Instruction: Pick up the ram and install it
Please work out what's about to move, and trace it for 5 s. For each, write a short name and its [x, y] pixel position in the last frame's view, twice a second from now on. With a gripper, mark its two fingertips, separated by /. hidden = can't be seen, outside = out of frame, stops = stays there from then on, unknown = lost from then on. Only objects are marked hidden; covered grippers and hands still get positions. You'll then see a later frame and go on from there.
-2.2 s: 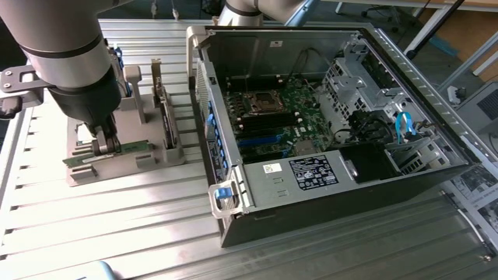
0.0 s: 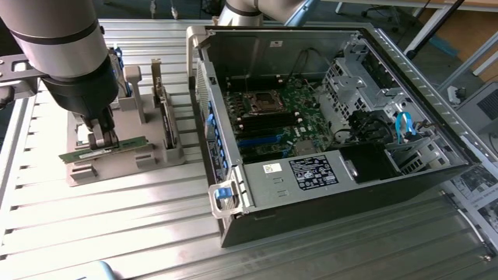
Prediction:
green RAM stick: [103, 150] [103, 149] [102, 147] [101, 146] [100, 145] [100, 144] [99, 142] [98, 141] [97, 139] stops
gripper: [111, 147]/[111, 148] [110, 145]/[111, 147] [110, 144]/[110, 145] [109, 142]/[109, 144] [109, 141]/[109, 143] [108, 140]/[108, 141] [107, 138]/[108, 140] [107, 136]/[107, 138] [106, 135]/[106, 136] stops

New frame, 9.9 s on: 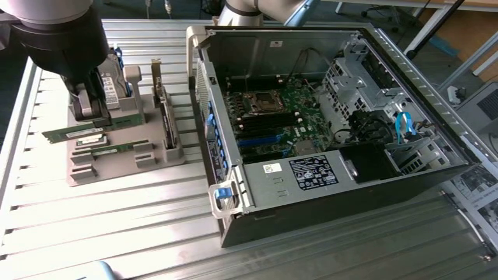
green RAM stick: [93, 128] [92, 127] [92, 125] [92, 124] [92, 122] [91, 121] [91, 119] [90, 118] [90, 116] stops
gripper: [103, 123]/[104, 125] [103, 121]/[103, 123] [102, 119]/[103, 121] [102, 117]/[102, 119] [102, 116]/[102, 118] [102, 115]/[102, 117] [102, 113]/[102, 115] [101, 112]/[102, 113] [101, 110]/[101, 112] stops

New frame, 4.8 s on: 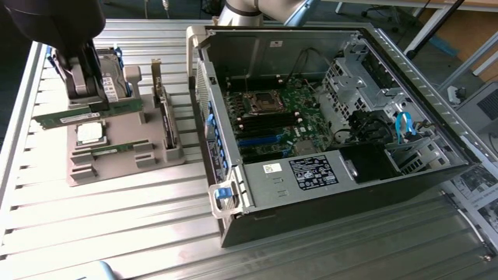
green RAM stick: [88, 114] [88, 112] [88, 111] [88, 109] [87, 107] [87, 105] [86, 103] [86, 101] [86, 99] stops
gripper: [101, 108]/[101, 109] [101, 106]/[101, 107] [101, 104]/[101, 106] [101, 103]/[101, 104] [101, 101]/[101, 102] [101, 99]/[101, 100] [100, 96]/[101, 98] [100, 94]/[100, 96] [100, 92]/[100, 94] stops

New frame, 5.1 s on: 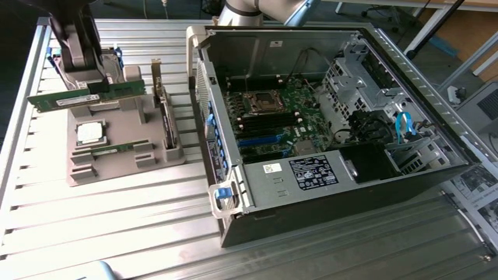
green RAM stick: [87, 96] [88, 95] [88, 94] [91, 92] [95, 92] [101, 91] [106, 90] [114, 90] [120, 89] [126, 89] [134, 88]
gripper: [101, 89]/[101, 91] [101, 88]/[102, 89] [102, 86]/[103, 88] [104, 85]/[104, 87] [109, 84]/[109, 86] [115, 84]/[115, 85] [121, 83]/[121, 85] [127, 83]/[127, 84] [135, 82]/[135, 84] [142, 82]/[142, 83] [148, 81]/[149, 83]

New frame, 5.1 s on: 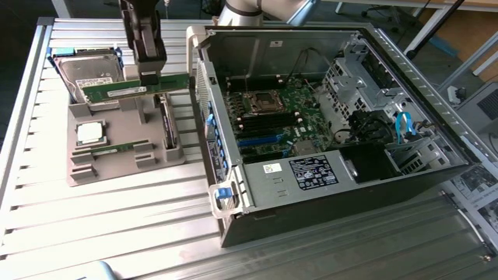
green RAM stick: [136, 88] [144, 88] [149, 88] [156, 87] [164, 86] [174, 86] [180, 85] [187, 84] [195, 84] [202, 84] [209, 84]
gripper: [150, 81]/[150, 83] [156, 81]/[157, 82] [163, 81]/[163, 82] [169, 80]/[170, 82] [177, 80]/[178, 81] [185, 79]/[185, 81] [192, 79]/[193, 80] [199, 79]/[200, 80] [206, 78]/[207, 80] [214, 78]/[214, 79] [220, 77]/[221, 79]

